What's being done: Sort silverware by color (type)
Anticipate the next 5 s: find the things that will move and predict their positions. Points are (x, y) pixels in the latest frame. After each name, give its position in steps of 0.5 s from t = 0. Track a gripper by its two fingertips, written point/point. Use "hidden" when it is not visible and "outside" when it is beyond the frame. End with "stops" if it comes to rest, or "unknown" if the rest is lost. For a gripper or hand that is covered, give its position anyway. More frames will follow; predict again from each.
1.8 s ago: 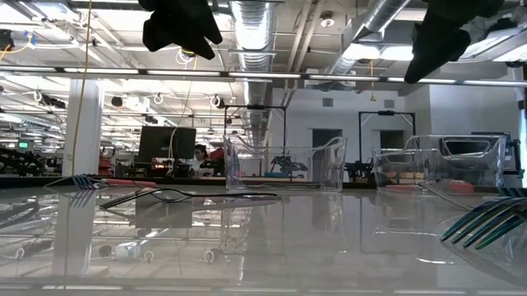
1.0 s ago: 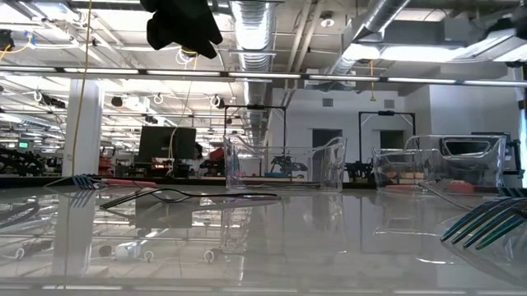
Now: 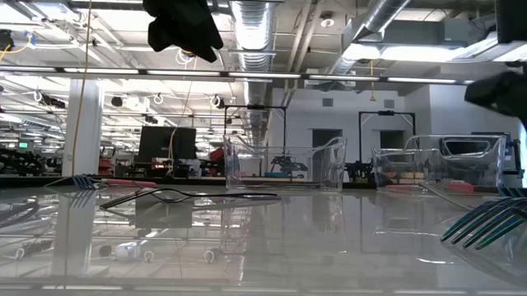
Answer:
iridescent fork: (492, 220) (499, 225) (469, 49) hidden hidden hidden hidden hidden hidden hidden hidden
robot's left gripper: (217, 58)/(221, 48) (216, 58)/(220, 47) (216, 58)/(220, 46) outside outside outside outside outside outside outside outside
robot's right gripper: outside outside (498, 82)/(493, 83) outside outside outside outside outside outside outside outside

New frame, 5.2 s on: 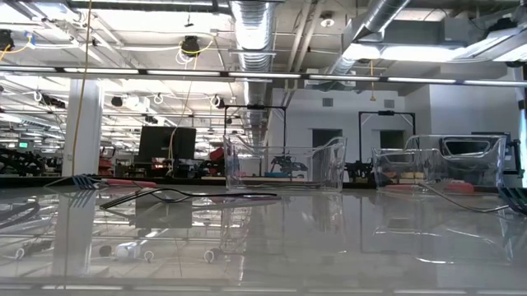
iridescent fork: (95, 183) (95, 183) (95, 183) (95, 183) (95, 183) (95, 183) (95, 183) (95, 183) (95, 183) (96, 176) (96, 144)
robot's left gripper: outside outside (84, 6)/(84, 6) outside outside (20, 35)/(20, 12) (113, 129)/(125, 128) (87, 166)/(103, 169) (92, 186)/(111, 187) (90, 192)/(91, 192) (106, 156)/(106, 156)

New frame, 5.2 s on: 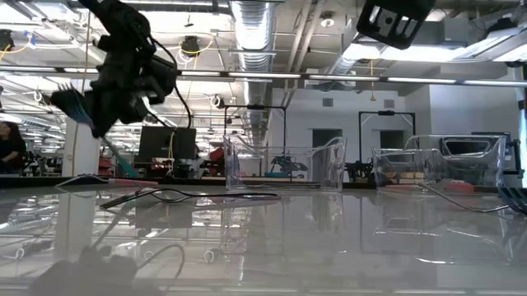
iridescent fork: (96, 131) (82, 37) hidden hidden hidden hidden hidden hidden hidden hidden hidden
robot's left gripper: (94, 131)/(95, 131) (60, 23)/(60, 22) outside outside outside outside outside outside outside outside outside
robot's right gripper: outside outside outside/(344, 21) outside/(339, 30) outside/(347, 25) (509, 42)/(478, 96) outside outside outside outside outside

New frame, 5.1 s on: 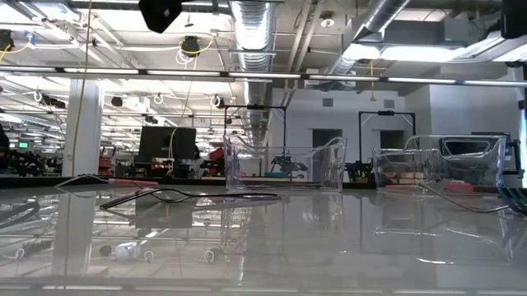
pink-handled fork: (482, 206) (482, 206) (482, 198) (485, 162) (456, 78) (418, 77) (420, 116) (450, 184) (453, 187) stops
robot's left gripper: outside outside outside outside outside (217, 8)/outside (218, 13)/outside (215, 6)/outside (215, 10)/outside (216, 76)/(219, 44) (138, 137)/(142, 137)
robot's right gripper: outside outside outside outside (455, 68)/(457, 75) (396, 66)/(400, 70) (421, 127)/(425, 128) (426, 140)/(445, 140) (404, 90)/(422, 105) (376, 25)/(385, 62) (422, 4)/(428, 59)

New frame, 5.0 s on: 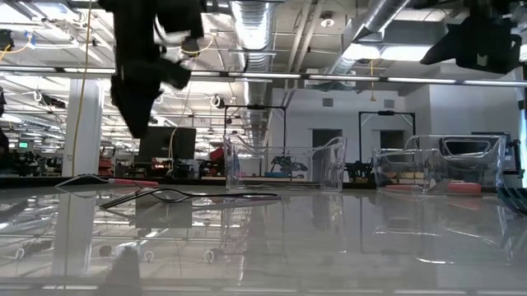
robot's left gripper: (138, 137)/(142, 137) (123, 146)/(131, 149) (103, 158)/(105, 164) (106, 144)/(106, 147) (136, 168)/(144, 172) (123, 155)/(133, 155) (139, 123)/(145, 109) (164, 117)/(168, 99) (169, 114)/(173, 93) (186, 97)/(194, 70) (185, 90)/(193, 60)
robot's right gripper: (422, 4)/(428, 59) outside/(418, 54) outside/(409, 52) (382, 14)/(390, 61) (378, 15)/(385, 62) (372, 7)/(377, 56) outside/(523, 31) outside outside outside (329, 25)/(329, 25)

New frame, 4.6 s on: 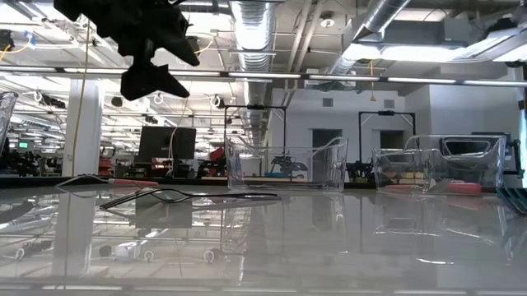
silver fork: hidden hidden (291, 122) (280, 184) stops
dark metal fork: (188, 197) (188, 197) (188, 197) (188, 197) (188, 197) (188, 197) (188, 197) (188, 197) (211, 159) (250, 96) (282, 46)
robot's left gripper: (188, 93)/(196, 64) (185, 90)/(193, 59) (175, 86)/(186, 51) (177, 86)/(195, 54) (172, 110)/(182, 76) (196, 161)/(201, 148) (181, 181)/(193, 183) (185, 189)/(206, 189) (180, 217)/(193, 221) (195, 210)/(196, 210) (325, 11)/(325, 11)
robot's right gripper: outside (312, 49)/(312, 49) (285, 112)/(285, 111) (287, 136)/(288, 133) (330, 69)/(331, 82) outside/(416, 8) outside/(495, 30) outside/(486, 28) outside/(487, 26) outside/(492, 14) outside

